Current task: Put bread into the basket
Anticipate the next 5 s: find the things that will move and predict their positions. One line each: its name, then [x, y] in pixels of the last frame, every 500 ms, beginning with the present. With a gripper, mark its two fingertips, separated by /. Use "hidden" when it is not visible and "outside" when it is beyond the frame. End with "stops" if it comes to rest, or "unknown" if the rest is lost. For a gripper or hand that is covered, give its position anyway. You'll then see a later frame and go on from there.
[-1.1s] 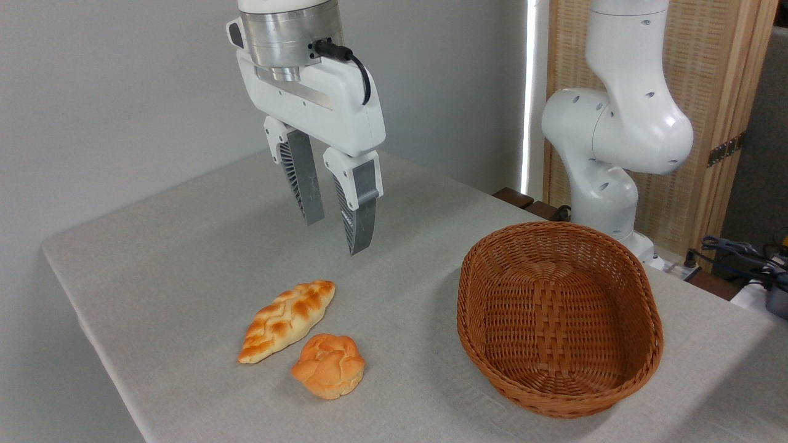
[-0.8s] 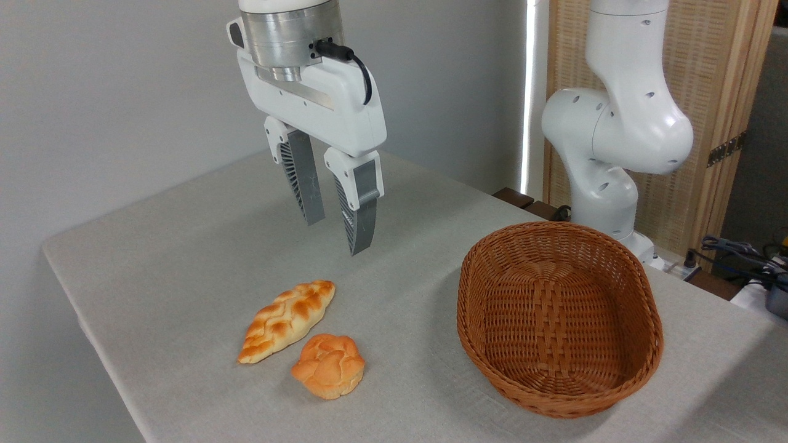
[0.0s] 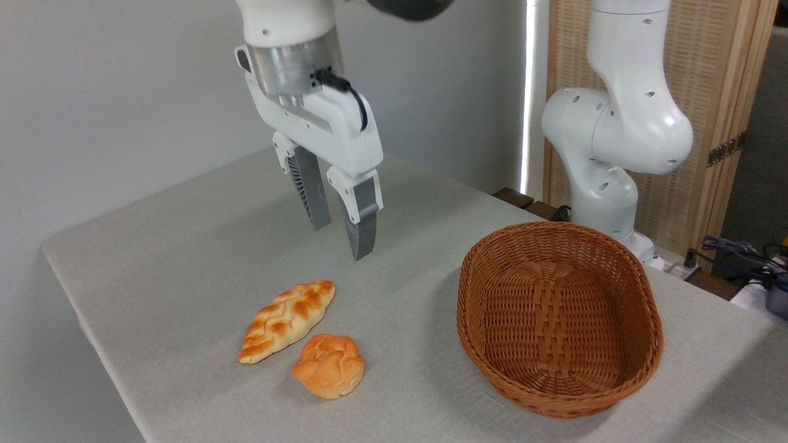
long braided bread: [286, 320] [286, 320] [286, 320] [285, 319] [290, 310] [308, 284] [327, 259] [424, 230] [516, 222] [542, 233] [547, 240]
robot gripper: [323, 226]/[363, 257] [287, 261]/[331, 289] [272, 289]/[315, 314] [271, 297]/[313, 323] [283, 295]/[320, 317] [305, 269]/[334, 288] [328, 244]/[348, 259] [435, 223]/[440, 236] [530, 212]/[526, 234] [553, 216]/[549, 249] [558, 224]/[554, 260]

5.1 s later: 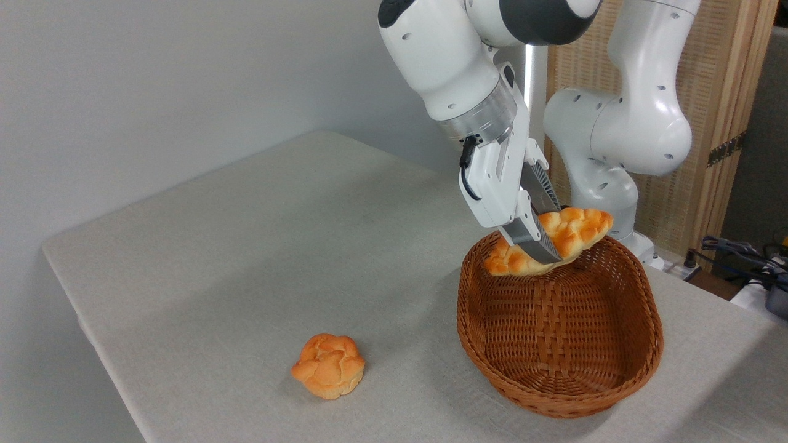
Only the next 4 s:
long braided bread: [548, 241] [560, 276] [559, 279] stops
robot gripper: [559, 225]/[554, 261] [559, 219]/[553, 267] [500, 211]/[498, 248] [436, 207]/[444, 237] [363, 207]/[390, 238] [305, 207]/[348, 239] [308, 211]/[351, 241] [311, 214]/[354, 244] [313, 217]/[356, 245]

